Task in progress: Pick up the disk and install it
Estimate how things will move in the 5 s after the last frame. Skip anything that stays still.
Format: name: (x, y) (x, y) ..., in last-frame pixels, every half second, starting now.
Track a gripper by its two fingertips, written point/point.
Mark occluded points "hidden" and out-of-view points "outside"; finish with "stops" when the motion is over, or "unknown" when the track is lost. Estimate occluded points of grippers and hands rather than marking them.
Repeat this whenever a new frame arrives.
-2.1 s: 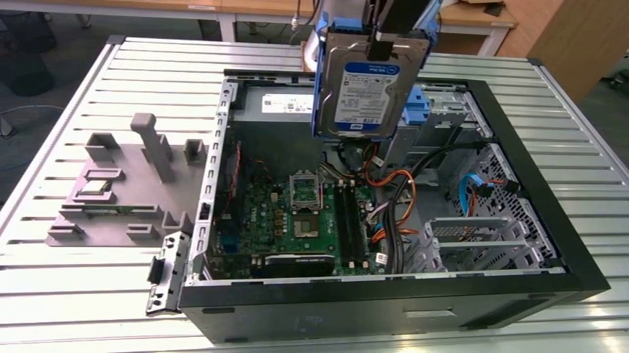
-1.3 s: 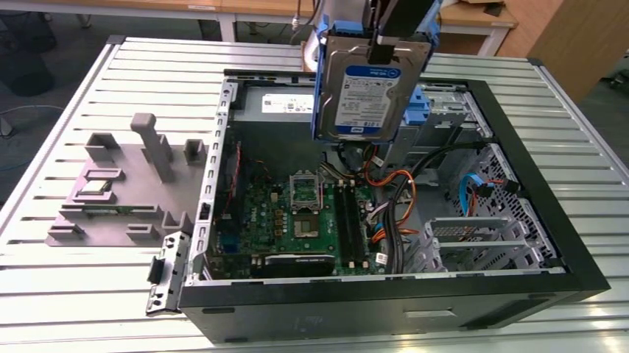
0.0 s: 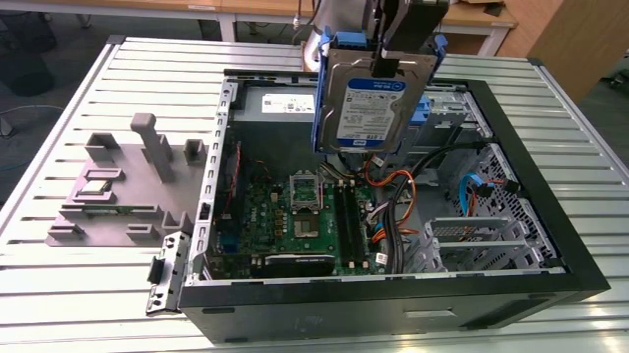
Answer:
hard disk in blue caddy: (372, 98) (375, 105) (377, 113) (379, 120) (381, 126) (382, 132) (382, 132) (383, 134) (384, 139) (386, 144) (388, 150)
black robot gripper: (382, 69)/(383, 76) (384, 77)/(385, 84) (386, 85)/(387, 92) (389, 93)/(390, 100) (391, 99)/(392, 107) (392, 105)/(394, 113) (392, 106)/(394, 113) (393, 107)/(395, 115) (394, 113)/(396, 120) (396, 119)/(398, 126) (397, 124)/(399, 132)

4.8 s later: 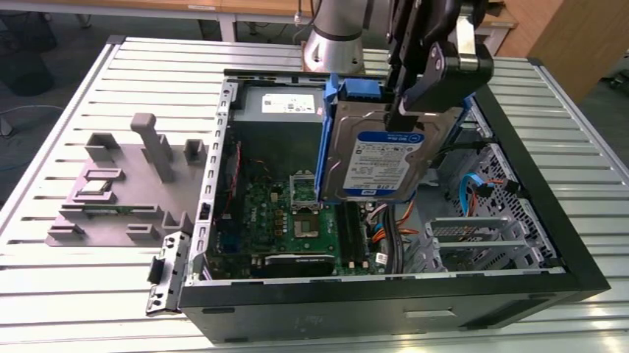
hard disk in blue caddy: (387, 149) (388, 150) (389, 153) (390, 158) (392, 163) (393, 167) (394, 170) (395, 172) (398, 172) (405, 172) (416, 174)
black robot gripper: (397, 124)/(399, 131) (398, 125)/(400, 133) (399, 128)/(401, 136) (401, 133)/(403, 141) (402, 139)/(404, 148) (403, 144)/(405, 152) (404, 147)/(406, 156) (405, 148)/(407, 157) (408, 149)/(410, 158) (416, 150)/(418, 158) (428, 151)/(430, 160)

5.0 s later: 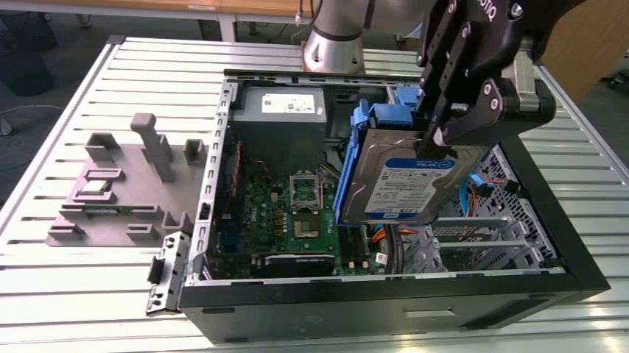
hard disk in blue caddy: (416, 174) (418, 177) (421, 180) (426, 182) (433, 183) (442, 184) (447, 184) (454, 184) (465, 184) (479, 184) (488, 184)
black robot gripper: (428, 151)/(430, 160) (430, 155)/(433, 163) (433, 158)/(436, 167) (438, 161)/(441, 169) (445, 162)/(448, 171) (454, 163)/(458, 171) (459, 163)/(463, 172) (468, 162)/(472, 171) (480, 162)/(484, 171) (495, 163)/(500, 171) (509, 163)/(514, 172)

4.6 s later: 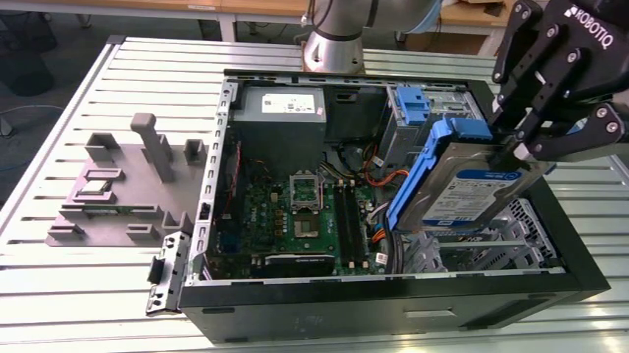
hard disk in blue caddy: (482, 184) (490, 184) (498, 184) (506, 183) (511, 184) (513, 184) (515, 185) stops
black robot gripper: (498, 163)/(503, 172) (512, 163)/(517, 172) (525, 163)/(531, 172) (539, 163)/(545, 172) (547, 163)/(553, 172) (551, 164)/(556, 172) (553, 165)/(559, 174) stops

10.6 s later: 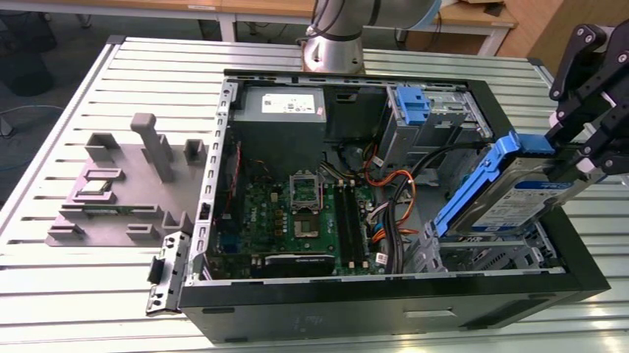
hard disk in blue caddy: (516, 192) (515, 193) (514, 193) (514, 194) (513, 194) (512, 196) (509, 198) (506, 202) (502, 206) (499, 210) (495, 213)
black robot gripper: (553, 175)/(559, 183) (552, 175)/(558, 184) (551, 176)/(557, 185) (550, 177)/(556, 186) (549, 177)/(555, 186) (546, 180)/(552, 189) (542, 184)/(547, 192) (536, 188)/(542, 197) (531, 193)/(536, 202) (525, 198)/(531, 207) (520, 202)/(526, 211)

